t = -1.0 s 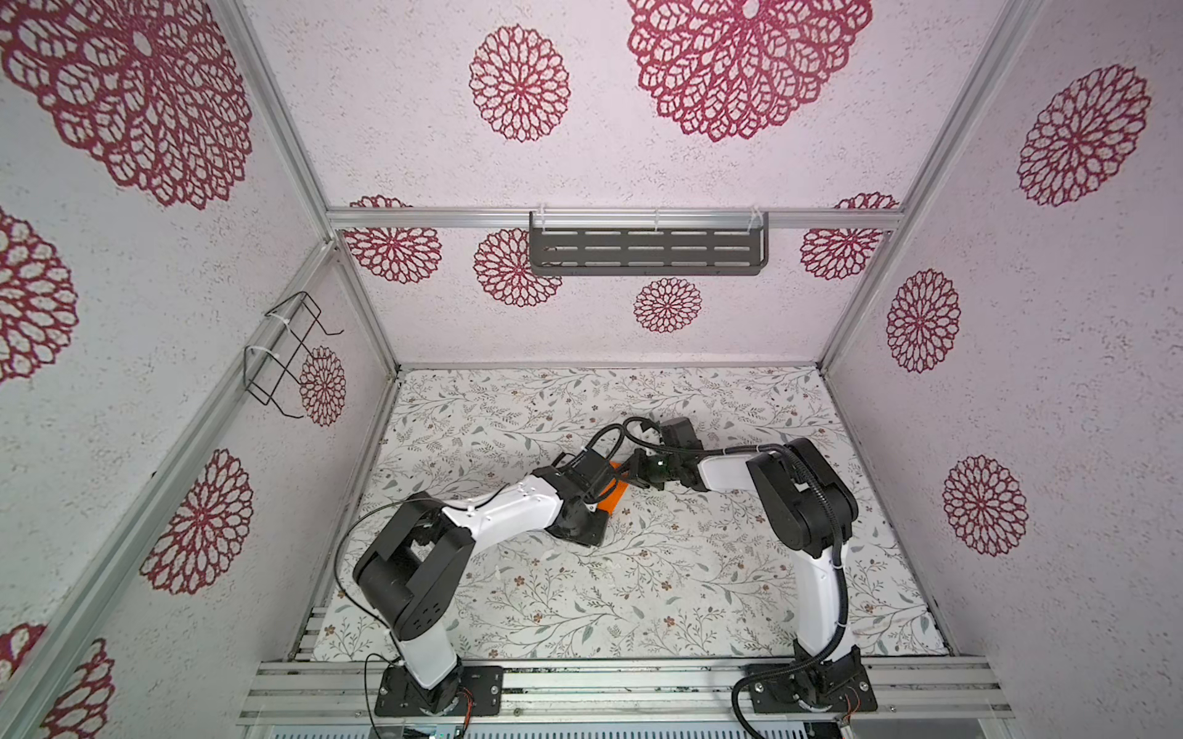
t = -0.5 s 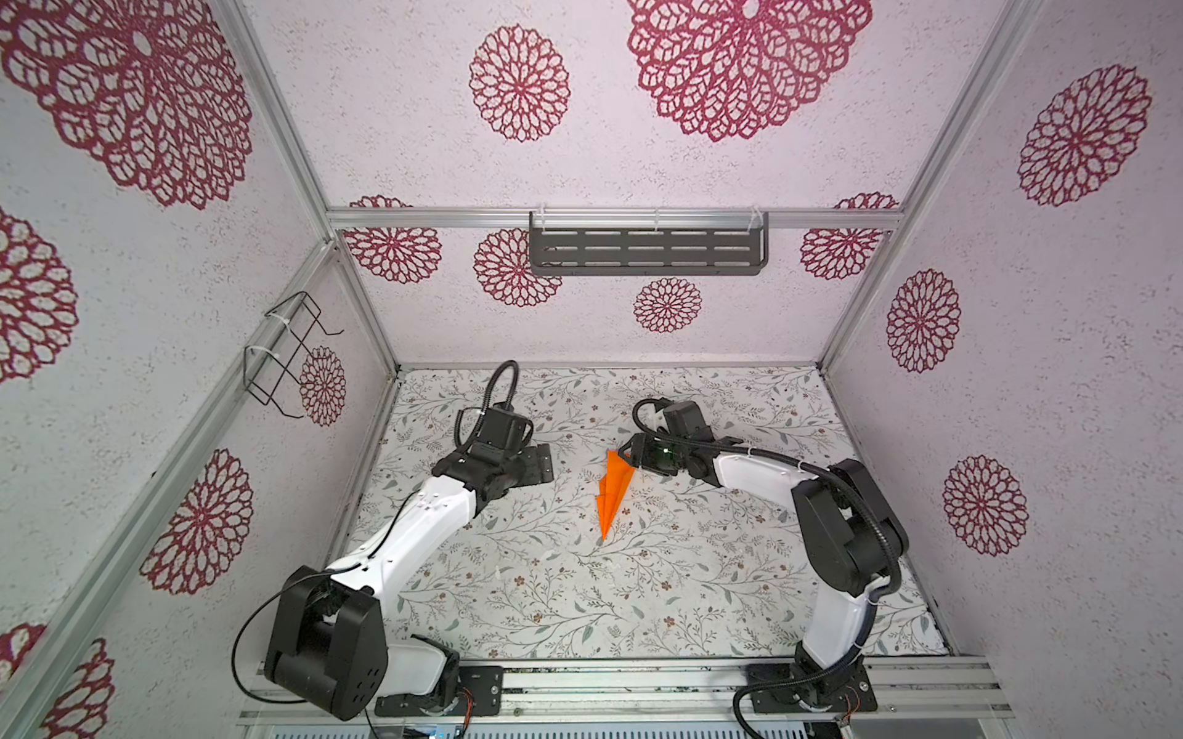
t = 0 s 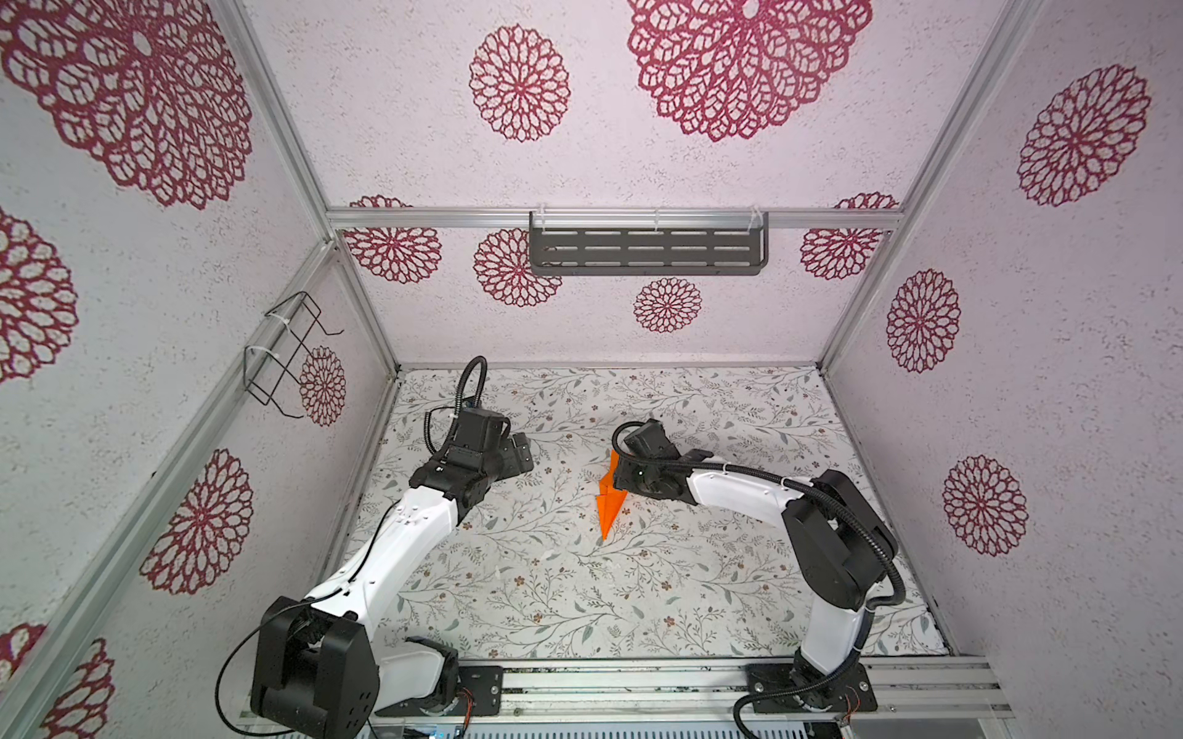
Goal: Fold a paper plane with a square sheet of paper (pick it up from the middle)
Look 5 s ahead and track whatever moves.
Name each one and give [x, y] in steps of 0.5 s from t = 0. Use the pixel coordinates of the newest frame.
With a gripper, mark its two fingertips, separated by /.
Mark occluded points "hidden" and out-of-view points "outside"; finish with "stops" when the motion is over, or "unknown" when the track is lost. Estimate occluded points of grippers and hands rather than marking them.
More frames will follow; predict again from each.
orange paper plane: [612, 493] [610, 491] [584, 475] [584, 482] [584, 484] [584, 486] [582, 488] [570, 494] [554, 507] [538, 519] [552, 490]
robot's left gripper: [477, 459]/[522, 446] [507, 470]/[548, 458] [546, 479]/[571, 462] [563, 497]/[583, 480] [573, 501]/[588, 489] [579, 510]/[594, 498] [580, 508]/[588, 501] [565, 505]/[565, 505] [534, 522]/[538, 522] [534, 528]/[542, 527] [541, 518]/[542, 518]
robot's right gripper: [616, 474]/[639, 480] [623, 484]/[625, 485] [594, 467]/[595, 467] [591, 474]/[592, 475] [591, 479]/[592, 479] [591, 481]/[592, 482] [585, 479]/[589, 481] [610, 458]/[628, 465] [645, 459]/[670, 466] stops

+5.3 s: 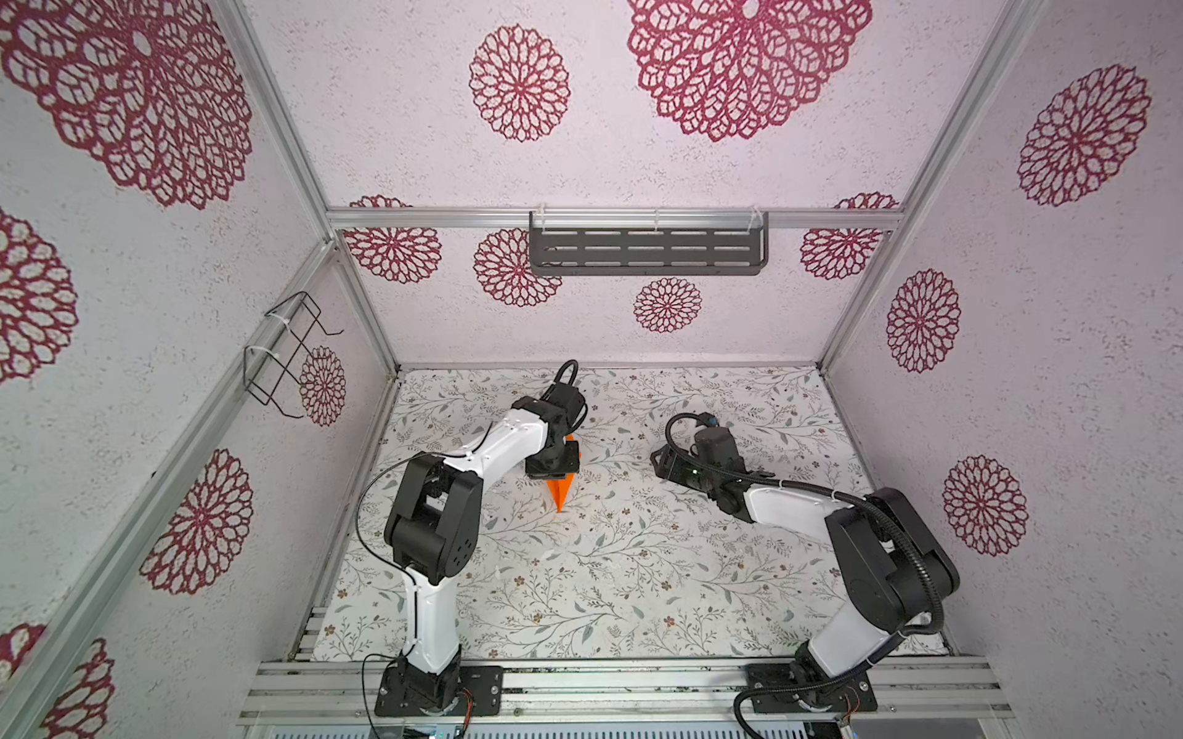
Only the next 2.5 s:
orange paper plane: [560, 473] [580, 458] stops
robot's left gripper: [557, 476]/[558, 476] [576, 463]/[580, 462] [573, 466]/[584, 466] [559, 440]/[585, 438] [430, 438]/[478, 421] [384, 496]/[430, 474]
robot's right gripper: [652, 456]/[677, 465] [677, 454]/[708, 466] [676, 456]/[705, 468] [681, 431]/[721, 442] [747, 424]/[797, 432] [768, 465]/[816, 473]

